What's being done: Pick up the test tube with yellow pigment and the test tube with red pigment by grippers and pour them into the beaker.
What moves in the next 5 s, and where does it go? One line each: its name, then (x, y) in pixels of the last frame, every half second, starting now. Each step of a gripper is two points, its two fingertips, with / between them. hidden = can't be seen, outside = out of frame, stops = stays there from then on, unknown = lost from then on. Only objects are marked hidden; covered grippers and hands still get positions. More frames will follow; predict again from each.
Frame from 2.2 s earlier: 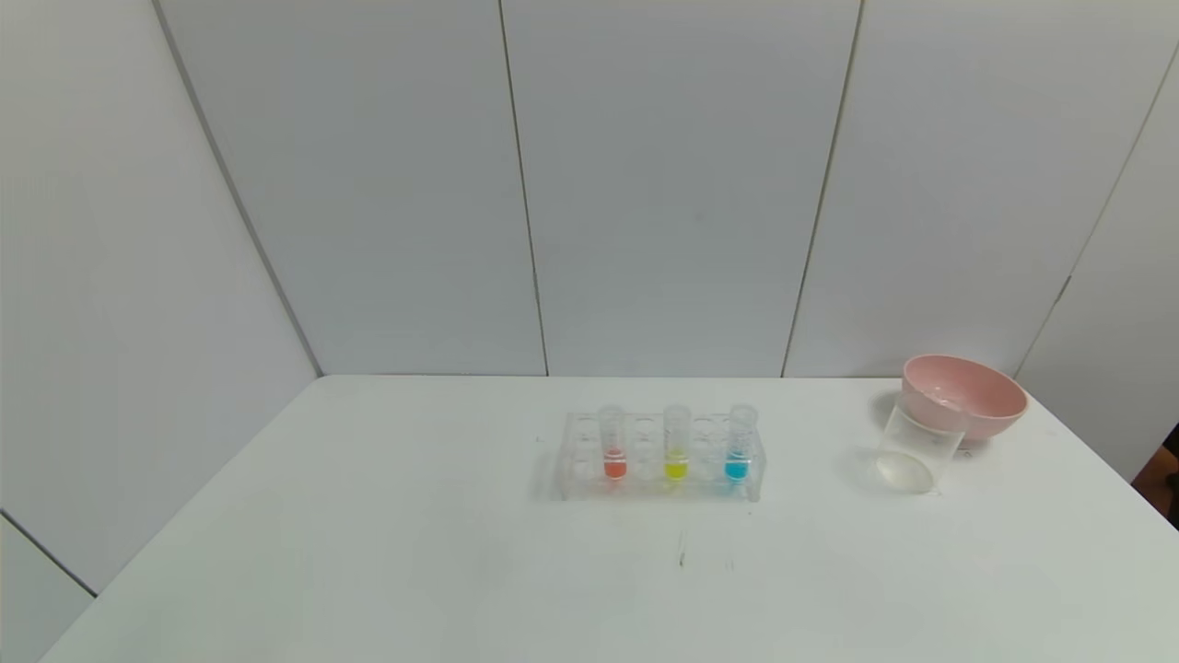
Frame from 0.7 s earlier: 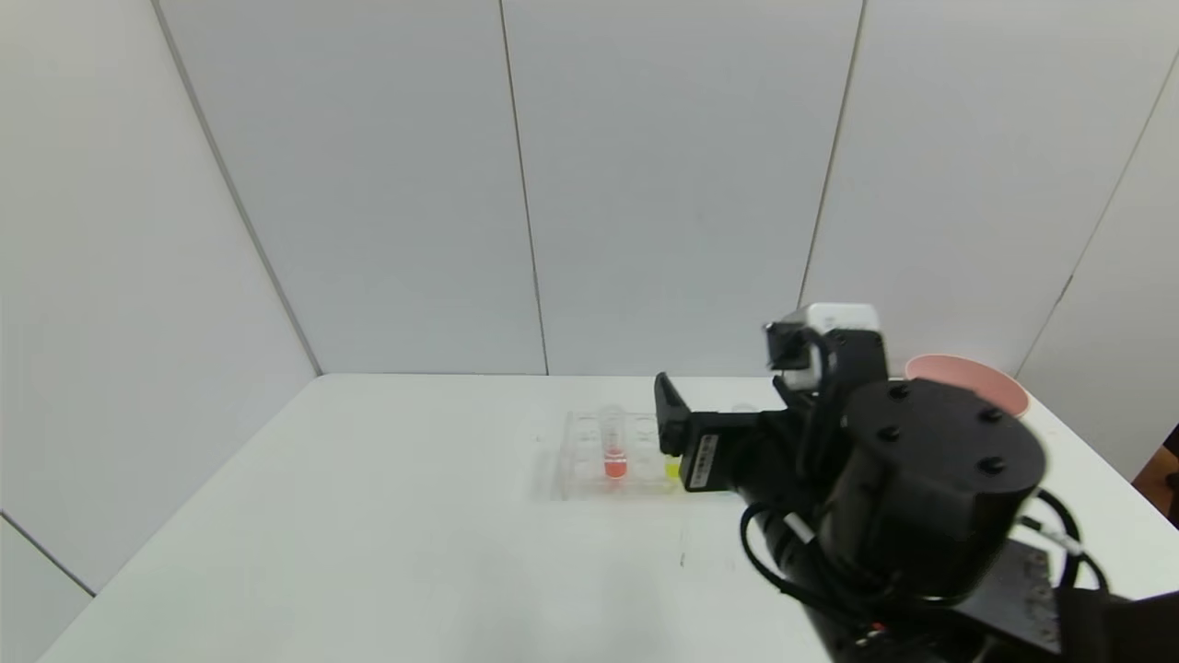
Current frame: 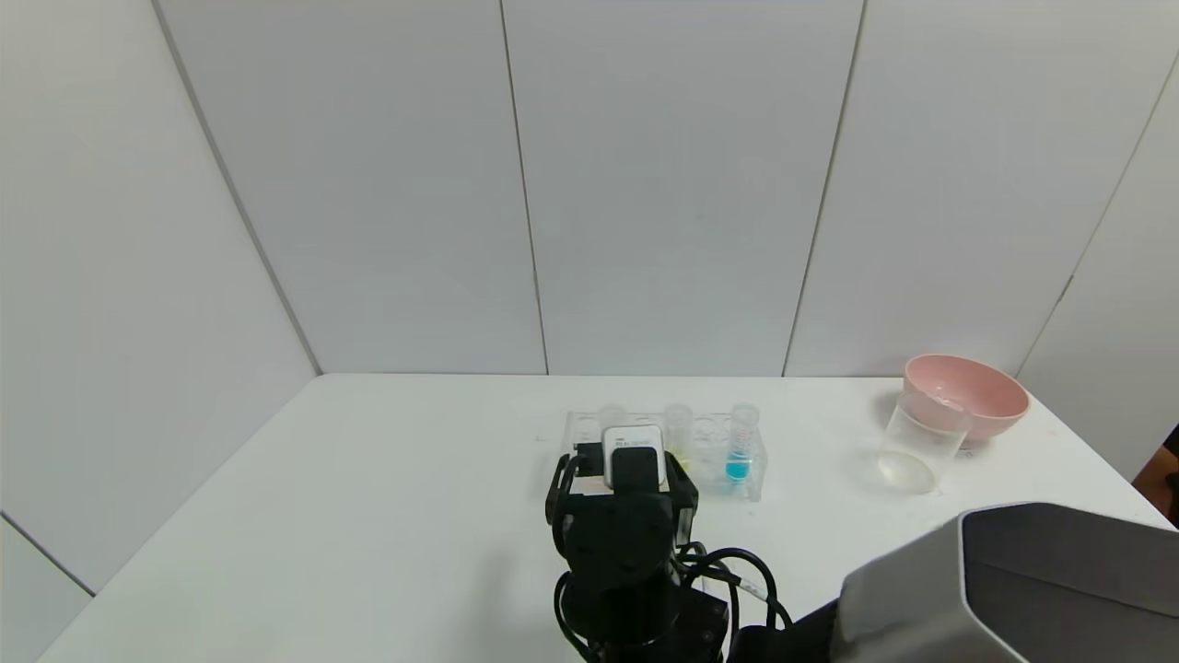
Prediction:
test tube with red pigment: (613, 448) hidden hidden hidden hidden hidden hidden hidden hidden hidden (1085, 280)
robot's right gripper: (575, 458)/(668, 455) (574, 443)/(658, 440) (578, 433)/(658, 430) (580, 430)/(657, 426) (598, 424)/(647, 422) (610, 420)/(633, 419) (610, 403)/(633, 402) (599, 336)/(624, 335) (684, 260)/(713, 259) (909, 245)/(940, 244) (1052, 260)/(1084, 251)

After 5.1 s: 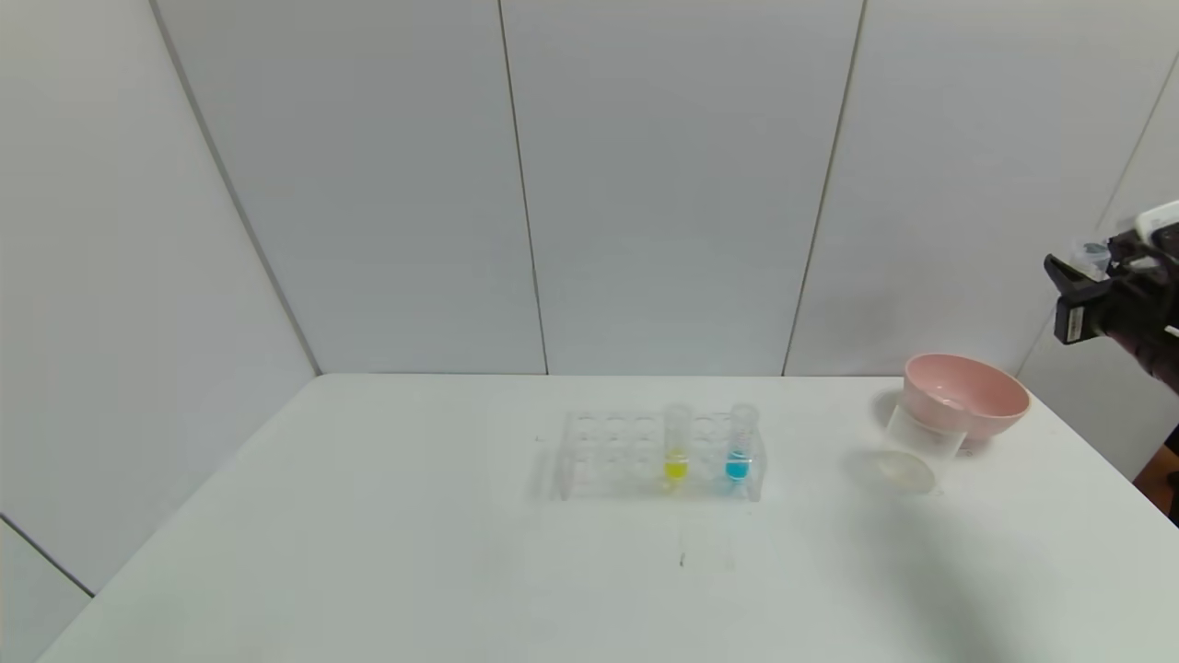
test tube with red pigment: (1085, 280) (1062, 327) (1046, 343) (1029, 356) (1015, 359) (1010, 356) (1005, 354) (1000, 349) (992, 344) (985, 342) (982, 338)
robot's right gripper: (1053, 267)/(1085, 257) (1024, 315)/(1050, 299) (1012, 330)/(1033, 310) (996, 349)/(1011, 327) (985, 361)/(997, 339) (981, 361)/(991, 339) (974, 359)/(984, 337) (972, 348)/(983, 327) (963, 344)/(972, 322) stops

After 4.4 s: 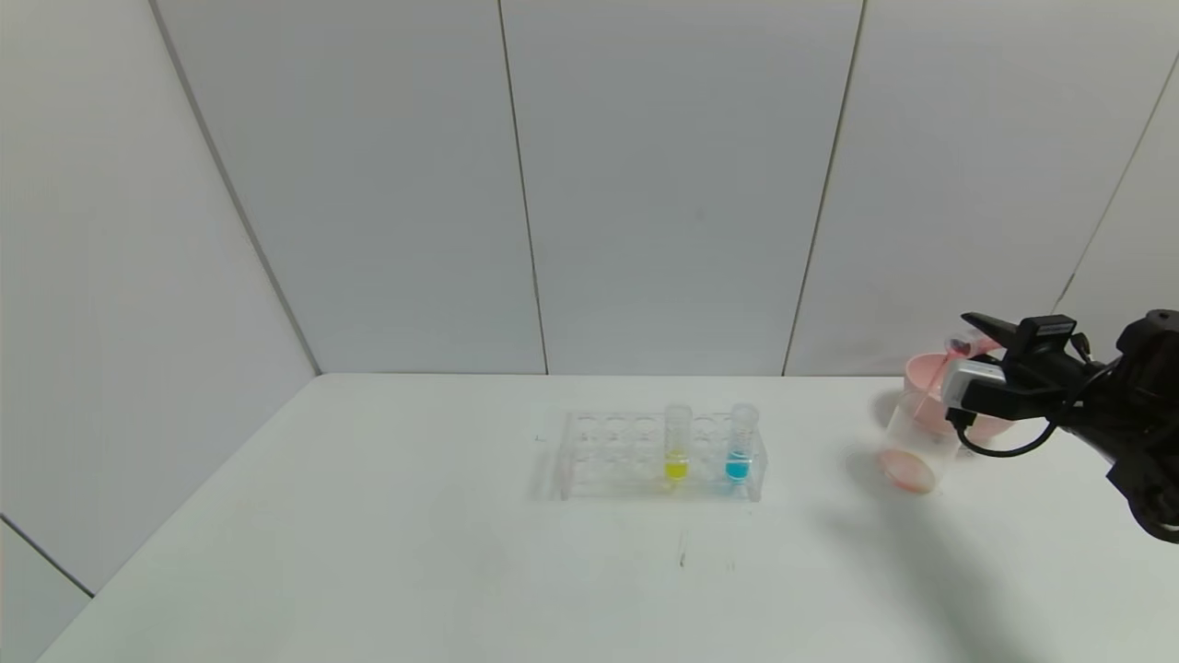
test tube with red pigment: (986, 343) (983, 338) (984, 334) (987, 331) (991, 323) (995, 314) (997, 320) (988, 360) (975, 376) (961, 391) (953, 399)
robot's right gripper: (960, 344)/(969, 322) (957, 343)/(965, 322) (960, 337)/(968, 316) (960, 333)/(967, 312) (959, 333)/(966, 312) (959, 310)/(976, 290) (981, 294)/(1007, 287) (965, 344)/(989, 342) (954, 365)/(987, 363) (946, 340)/(1007, 337) (950, 318)/(1023, 314)

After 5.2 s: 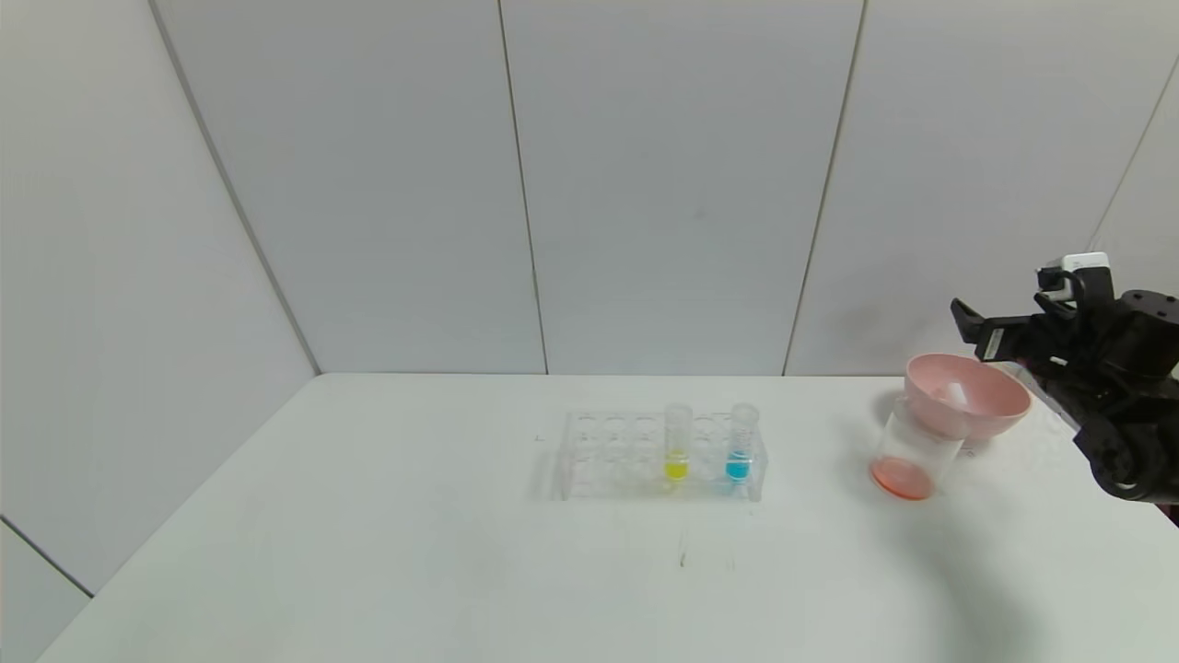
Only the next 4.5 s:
robot's right gripper: (962, 306)/(1040, 301) (1026, 276)/(1125, 274) (961, 361)/(1053, 361) (827, 444)/(913, 425) (749, 482)/(835, 451) (797, 456)/(884, 440) (873, 407)/(971, 404) outside outside outside

